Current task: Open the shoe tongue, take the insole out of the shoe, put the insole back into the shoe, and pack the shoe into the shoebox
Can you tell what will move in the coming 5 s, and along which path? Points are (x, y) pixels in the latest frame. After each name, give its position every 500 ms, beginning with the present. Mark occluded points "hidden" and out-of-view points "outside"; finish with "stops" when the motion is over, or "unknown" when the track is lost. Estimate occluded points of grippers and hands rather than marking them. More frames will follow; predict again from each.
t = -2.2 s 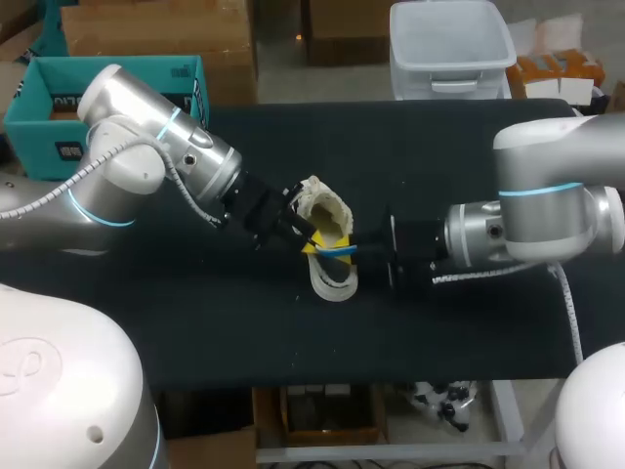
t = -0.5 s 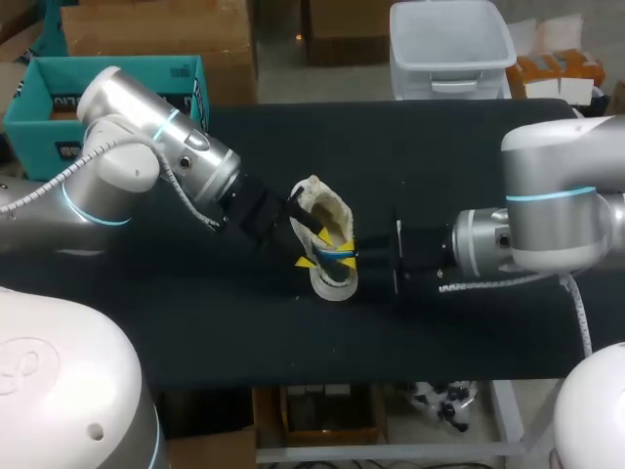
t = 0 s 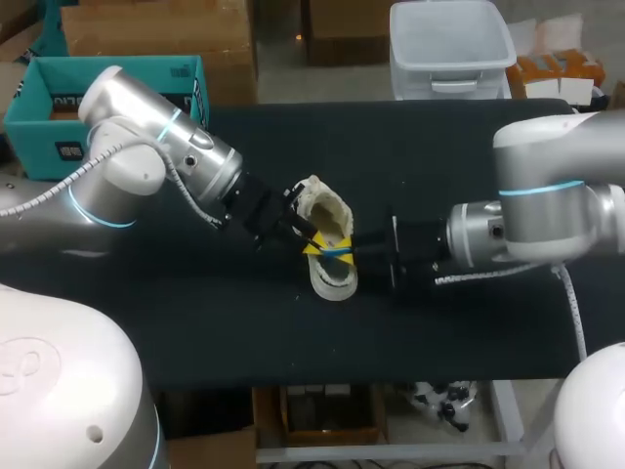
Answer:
robot's left gripper: (320, 245) (319, 245) (321, 246) (293, 225) (261, 197) (248, 195) (250, 192) (263, 177) (273, 186) (272, 188) (280, 206)
robot's right gripper: (343, 254) (340, 254) (343, 259) (346, 268) (339, 269) (346, 258) (343, 256) (339, 266) (342, 269) (346, 262) (386, 250)

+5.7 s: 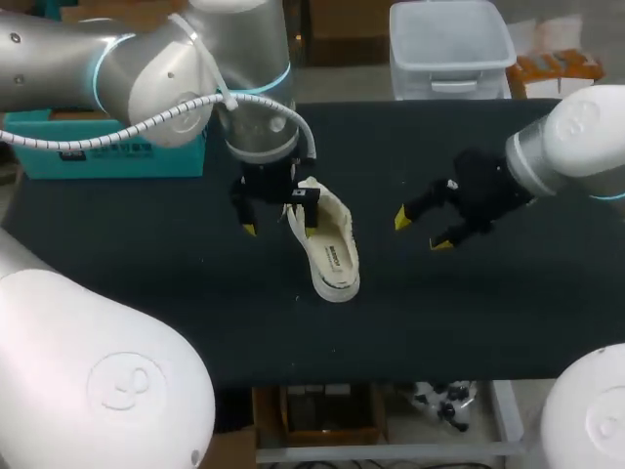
white and black canvas shoe: (325, 239) (325, 239) (325, 239) (324, 231) (319, 209) (315, 187) (277, 127) (238, 66) (160, 37) (136, 58) (126, 80)
white insole with blue underside: (326, 242) (326, 242) (326, 242) (324, 234) (319, 213) (313, 192) (273, 133) (233, 74) (157, 46) (133, 66) (123, 88)
robot's left gripper: (280, 226) (297, 219) (306, 221) (307, 225) (309, 203) (306, 164) (283, 102) (220, 34) (146, 8) (117, 18) (116, 55)
robot's right gripper: (421, 233) (426, 224) (433, 231) (442, 235) (441, 239) (457, 233) (456, 238) stops

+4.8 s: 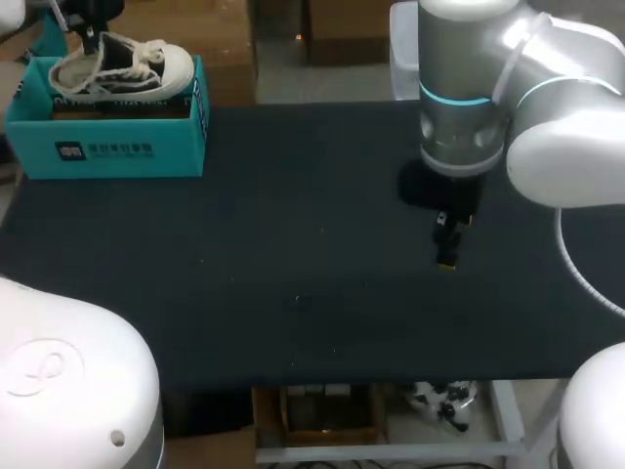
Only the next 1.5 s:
white and black canvas shoe: (121, 70) (133, 94) (119, 92) (127, 110)
white insole with blue underside: (119, 78) (130, 102) (117, 99) (125, 118)
robot's left gripper: (111, 41) (120, 71) (106, 66) (119, 84)

